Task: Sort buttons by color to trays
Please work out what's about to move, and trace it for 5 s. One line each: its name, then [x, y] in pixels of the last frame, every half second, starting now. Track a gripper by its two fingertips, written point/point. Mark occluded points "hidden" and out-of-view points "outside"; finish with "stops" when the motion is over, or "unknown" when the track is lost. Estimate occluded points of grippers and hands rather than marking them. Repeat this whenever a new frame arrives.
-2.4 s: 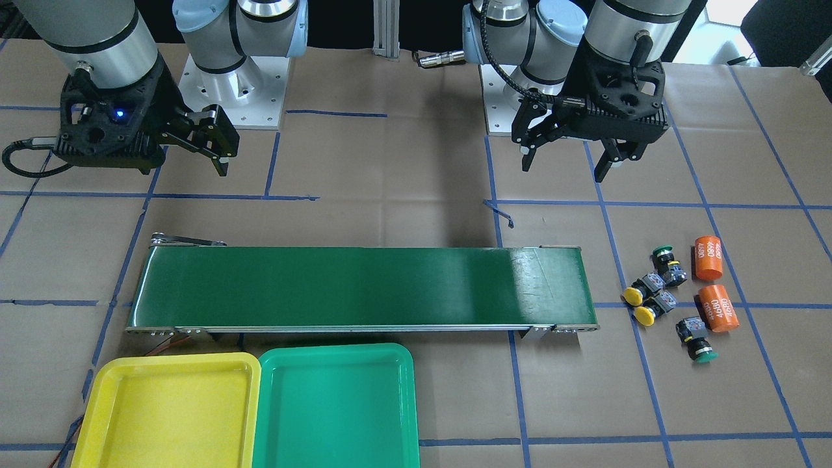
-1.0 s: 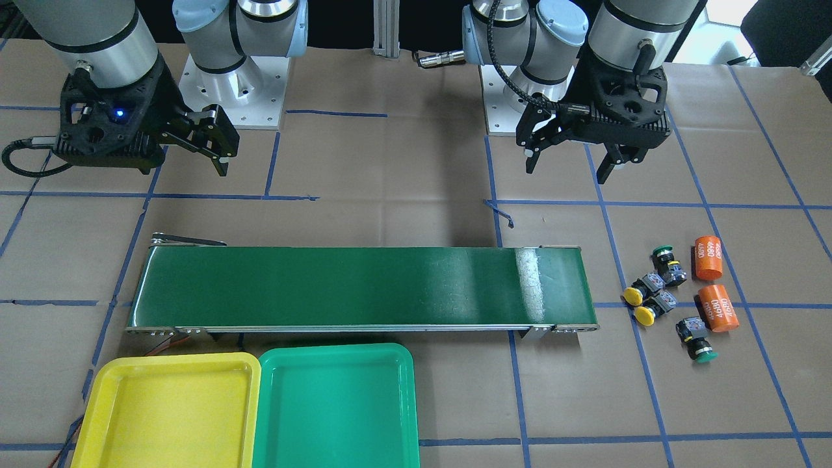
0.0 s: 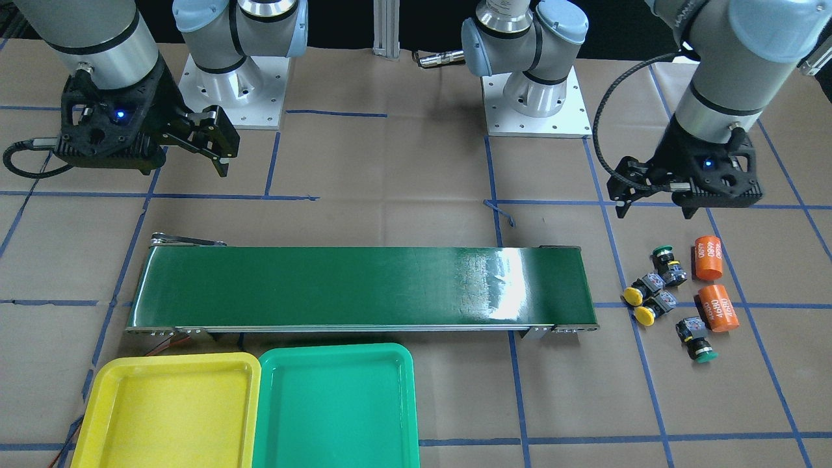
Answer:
orange cylinder: [707, 257] [707, 257] [707, 257] [707, 257] [709, 259] [718, 265] [682, 267] [595, 264] [543, 261] [517, 264] [495, 270]
robot's left gripper: [684, 216]/[623, 216] [742, 230]/[689, 229] [767, 247]/[721, 234] [740, 260]/[700, 243] [714, 258]/[682, 244] [719, 260]/[697, 250] [710, 272]/[687, 256] [619, 275]/[603, 252] [551, 272]/[546, 246] [530, 278]/[528, 253] [537, 284]/[533, 246]

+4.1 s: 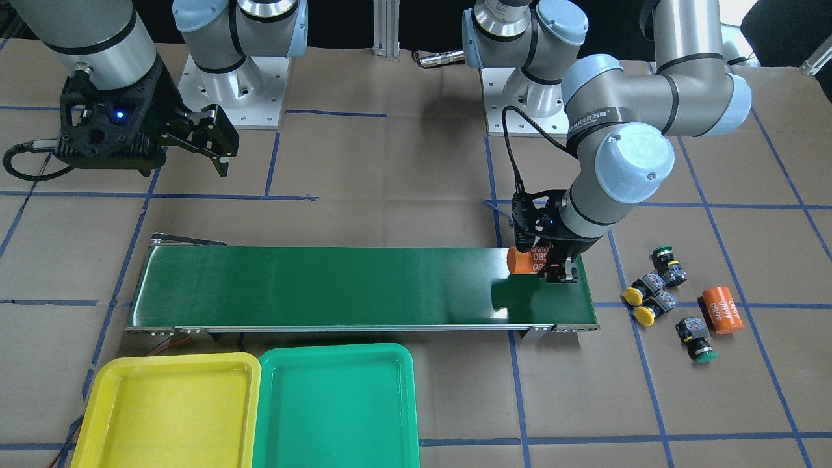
orange cylinder: [532, 260] [510, 266] [488, 272] [466, 277] [439, 276] [412, 276] [385, 276] [359, 276] [333, 276] [305, 275] [278, 275]
green push button: [668, 265] [668, 265] [668, 265] [668, 265] [668, 266] [670, 267] [673, 269] [678, 272] [684, 275] [648, 276] [595, 277]
robot's left gripper: [542, 274]/[539, 249] [528, 280]/[526, 253] [555, 285]/[547, 243] [656, 278]/[629, 237] [688, 272]/[651, 242] [685, 273]/[646, 255] [681, 275]/[645, 262] [682, 274]/[649, 262] [679, 272]/[664, 267] [703, 278]/[688, 267] [635, 289]/[626, 273]
robot's right gripper: [223, 172]/[153, 171] [223, 172]/[153, 171] [223, 171]/[153, 171] [226, 166]/[156, 177] [241, 161]/[187, 194] [256, 153]/[229, 202] [251, 161]/[236, 212] [250, 163]/[235, 214] [240, 167]/[229, 217] stops

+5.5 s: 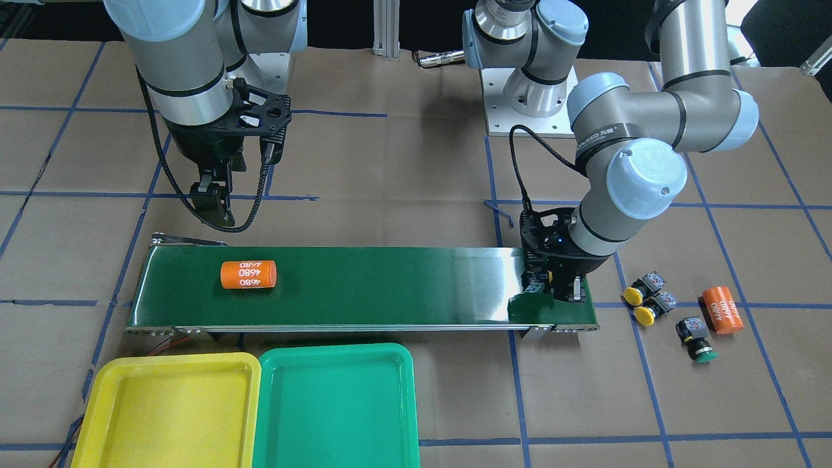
orange cylinder: [248, 274] [223, 274] [195, 274] [167, 273] [136, 278] [113, 281] [103, 275] [92, 269] [91, 265] [92, 262] [94, 259]
orange cylinder: [722, 309] [722, 309] [722, 309] [722, 309] [722, 309] [724, 311] [728, 315] [732, 319] [686, 306] [622, 287] [558, 268]
green push button: [538, 278] [518, 282] [494, 282] [469, 281] [443, 281] [417, 281] [391, 281] [364, 281] [337, 280] [310, 280] [283, 279]
robot's left gripper: [552, 291]/[549, 274] [530, 287]/[527, 266] [575, 300]/[560, 254] [672, 309]/[639, 268] [735, 315]/[691, 285] [758, 315]/[712, 296] [743, 321]/[704, 305] [737, 324]/[706, 311] [747, 317]/[721, 303] [649, 308]/[634, 283] [554, 285]/[551, 260]
robot's right gripper: [240, 173]/[228, 223] [243, 173]/[229, 223] [242, 172]/[228, 222] [243, 172]/[229, 221] [244, 172]/[230, 221] [246, 173]/[232, 223] [245, 174]/[233, 224] [248, 176]/[237, 226] [265, 209]/[256, 255] [298, 244]/[294, 289] [293, 253]/[293, 295]

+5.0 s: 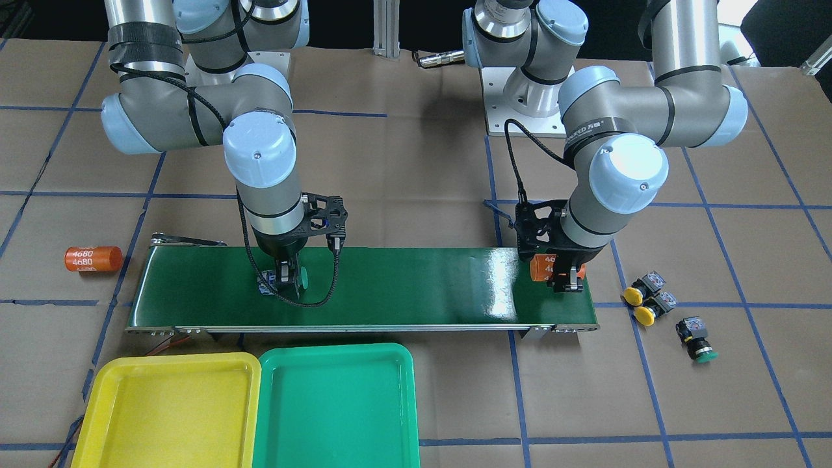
orange cylinder: [556, 268] [532, 270] [507, 271] [481, 272] [455, 273] [430, 273] [404, 273] [376, 273] [350, 273] [323, 273] [297, 273]
green push button: [282, 279] [253, 280] [248, 306] [259, 346] [278, 374] [305, 391] [329, 407] stops
green push button: [695, 339] [695, 339] [695, 339] [695, 339] [695, 339] [695, 339] [695, 339] [695, 339] [659, 322] [610, 298] [560, 275]
robot's left gripper: [553, 284]/[550, 259] [545, 285]/[541, 253] [608, 290]/[588, 252] [705, 305]/[665, 278] [736, 331]/[690, 323] [712, 339]/[672, 335] [702, 343]/[668, 338] [697, 345]/[677, 342] [691, 336]/[670, 328] [614, 307]/[601, 288] [559, 285]/[556, 266]
robot's right gripper: [293, 254]/[293, 295] [262, 268]/[262, 295] [235, 278]/[234, 295] [241, 317]/[238, 336] [307, 380]/[306, 399] [313, 373]/[311, 413] [293, 337]/[289, 391] [236, 208]/[226, 258] [260, 176]/[252, 226] [269, 179]/[262, 229] [269, 181]/[262, 231]

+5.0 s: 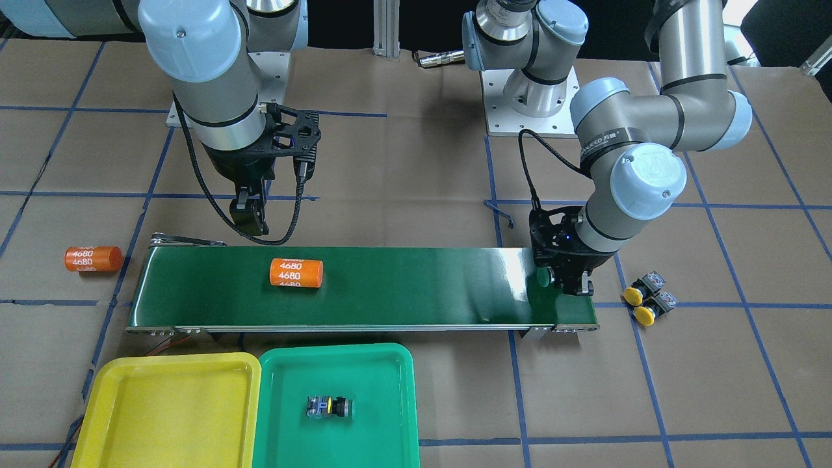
orange cylinder: [296, 273] [268, 272] [239, 272] [212, 271] [184, 270] [146, 275] [106, 280] [93, 281] [86, 282] stops
green push button: [559, 274] [535, 280] [511, 283] [485, 282] [460, 281] [434, 281] [408, 281] [382, 280] [356, 280] [326, 284] [294, 290]
yellow push button: [654, 307] [654, 307] [654, 307] [654, 307] [654, 307] [654, 307] [654, 307] [661, 311] [669, 317] hidden hidden
robot's left gripper: [558, 285]/[555, 265] [552, 294]/[547, 262] [614, 306]/[592, 263] [670, 312]/[636, 275] [684, 334]/[648, 300] [676, 331]/[641, 296] [669, 335]/[636, 300] [674, 342]/[640, 306] [661, 336]/[642, 316] [662, 329]/[659, 326] [651, 322]/[648, 319]
robot's right gripper: [269, 181]/[263, 231] [270, 181]/[264, 231] [270, 182]/[264, 231] [274, 199]/[265, 248] [277, 206]/[268, 254] [281, 211]/[273, 259] [319, 228]/[314, 274] [370, 249]/[368, 293] [360, 259]/[360, 303] [322, 272]/[317, 309] [293, 281]/[291, 298]

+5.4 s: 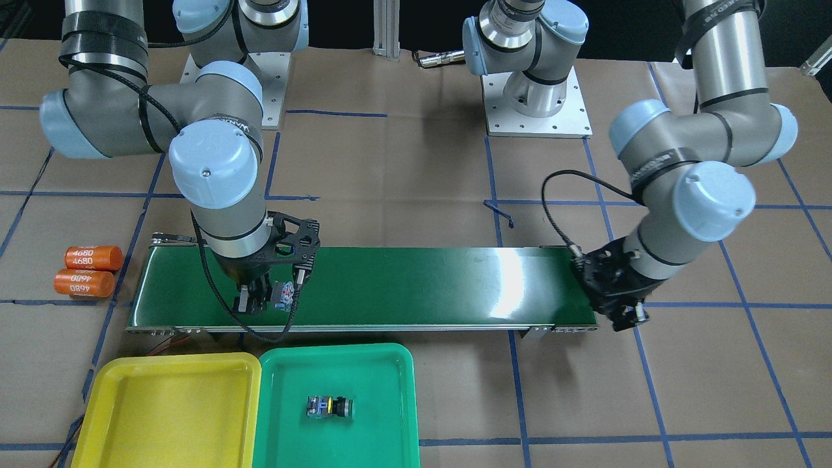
green push button: [270, 295] [279, 361] [288, 426] [291, 454] stops
yellow push button: hidden hidden [508, 282] [494, 282] [469, 281] [444, 281] [418, 281] [392, 282] [365, 284] [338, 287] [312, 290]
yellow push button: hidden hidden [636, 278] [636, 278] [636, 278] [636, 278] [636, 278] [636, 278] [618, 277] [595, 276] [572, 275]
robot's left gripper: [596, 310]/[593, 306] [525, 285]/[523, 281] [518, 287]/[513, 269] [525, 284]/[513, 251] [594, 272]/[576, 240] [651, 273]/[639, 240] [648, 290]/[643, 258] [631, 290]/[628, 257] [635, 287]/[633, 270] [637, 288]/[635, 270] [578, 286]/[576, 267]
robot's right gripper: [266, 290]/[263, 308] [266, 379]/[262, 400] [287, 408]/[273, 465] [269, 312]/[254, 376] [266, 224]/[256, 282] [269, 216]/[259, 272] [287, 223]/[280, 276] [342, 236]/[338, 285] [362, 247]/[362, 293] [339, 257]/[338, 302] [302, 278]/[300, 303]

